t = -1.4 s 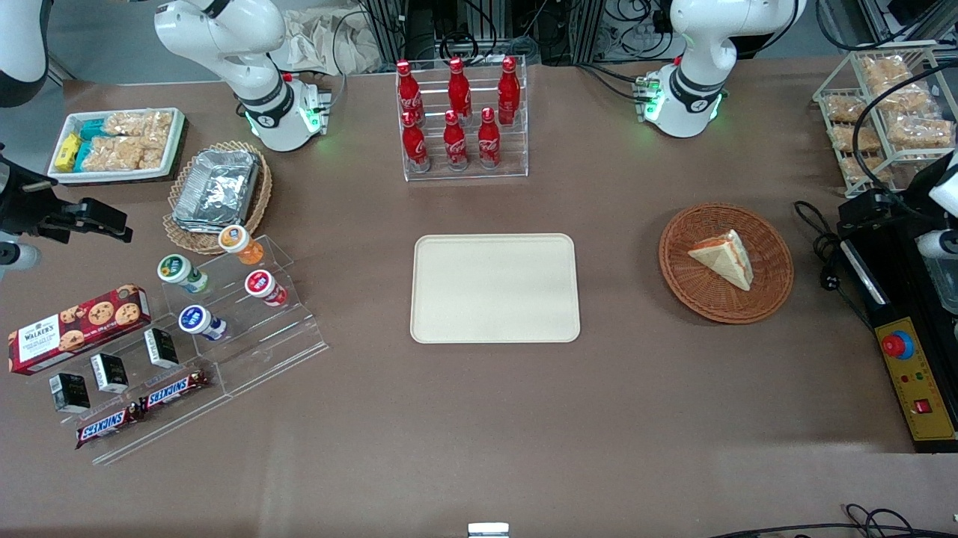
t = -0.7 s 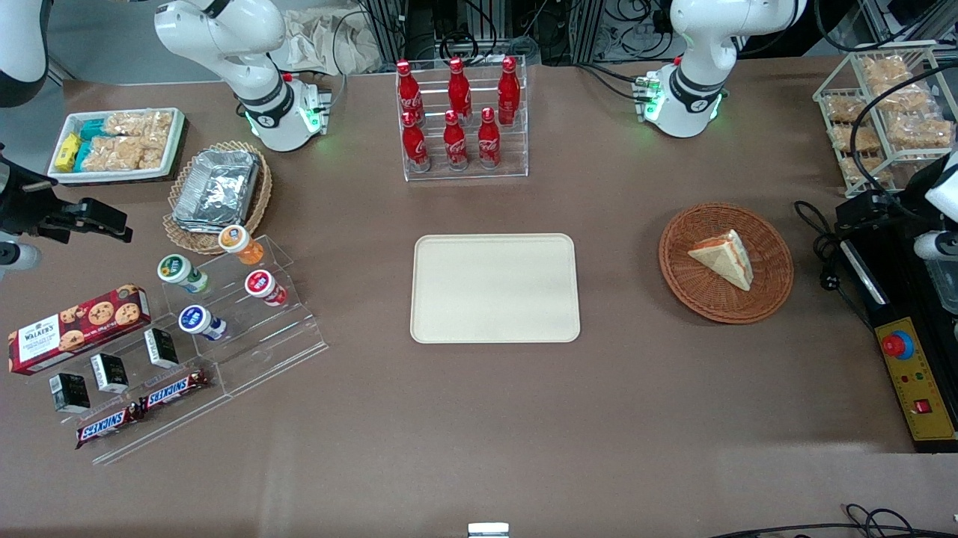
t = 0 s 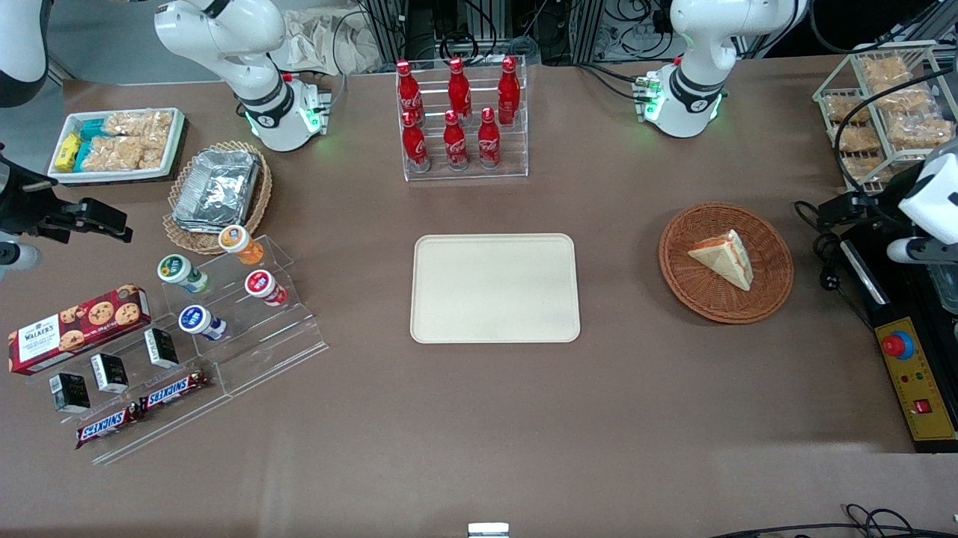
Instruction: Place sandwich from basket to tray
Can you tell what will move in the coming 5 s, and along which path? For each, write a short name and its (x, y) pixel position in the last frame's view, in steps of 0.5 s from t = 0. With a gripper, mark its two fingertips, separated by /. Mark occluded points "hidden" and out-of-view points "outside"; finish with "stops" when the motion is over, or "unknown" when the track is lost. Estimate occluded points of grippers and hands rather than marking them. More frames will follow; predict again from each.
triangular sandwich: (724, 259) (724, 259) (724, 259) (724, 259) (724, 259) (724, 259) (724, 259) (724, 257) (727, 258) (734, 249) (742, 236)
right gripper: (817, 223)/(820, 208) (792, 222)/(795, 209) (767, 220)/(770, 210) (747, 226)/(751, 213) (735, 242)/(744, 220) (724, 258)/(736, 227) (716, 263)/(729, 230) (712, 257)/(725, 234) (713, 254)/(726, 236) (721, 244)/(729, 227) (730, 230)/(733, 216)

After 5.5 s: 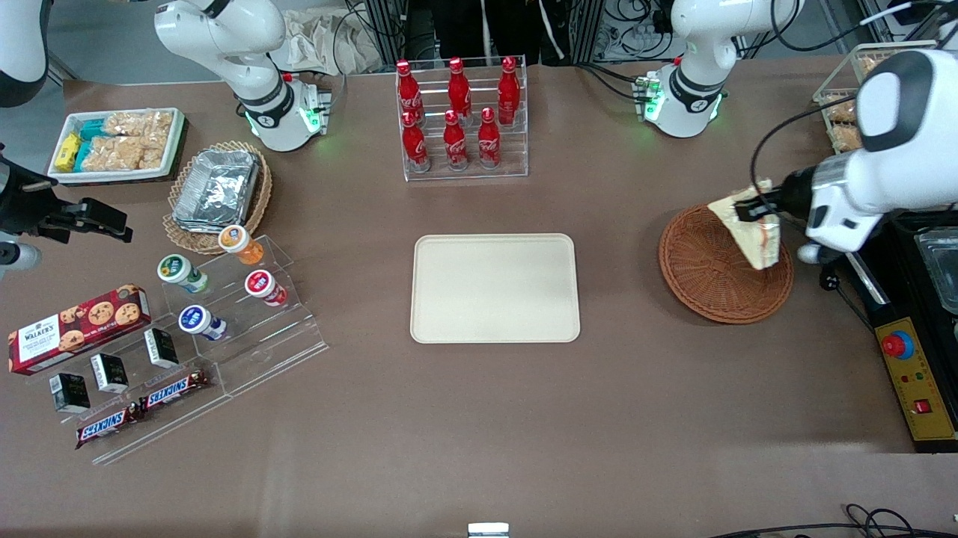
triangular sandwich: (750, 224) (677, 240) (605, 255) hidden hidden hidden hidden hidden (563, 290) stops
right gripper: (739, 217)/(737, 205) (670, 239)/(667, 225) (600, 261)/(597, 246) (587, 284)/(586, 269) (569, 292)/(568, 277) (563, 295)/(563, 280) (563, 297)/(563, 280) (564, 300)/(564, 277) (585, 295)/(583, 270) (666, 277)/(663, 254) (752, 258)/(749, 238)

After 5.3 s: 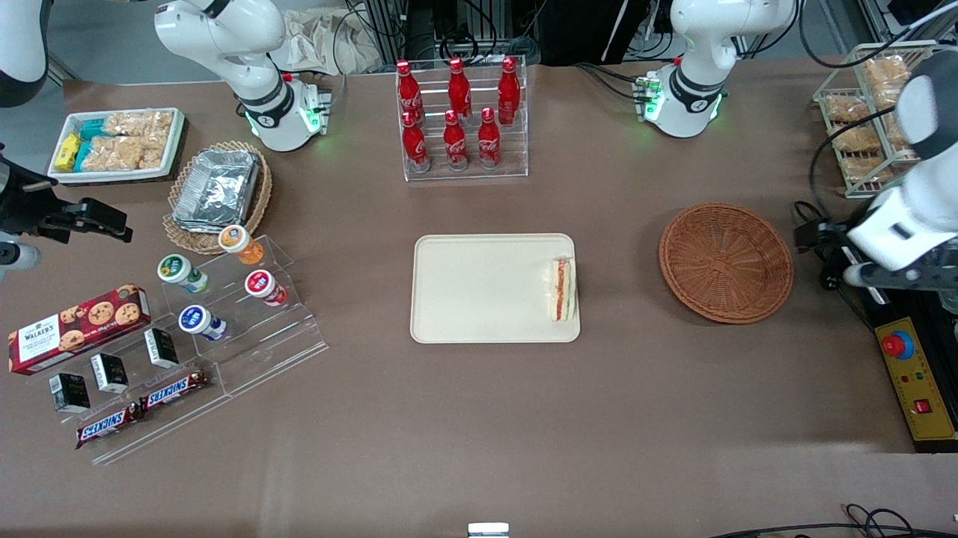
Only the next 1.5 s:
right gripper: (799, 248)/(796, 229) (853, 224)/(854, 204) stops

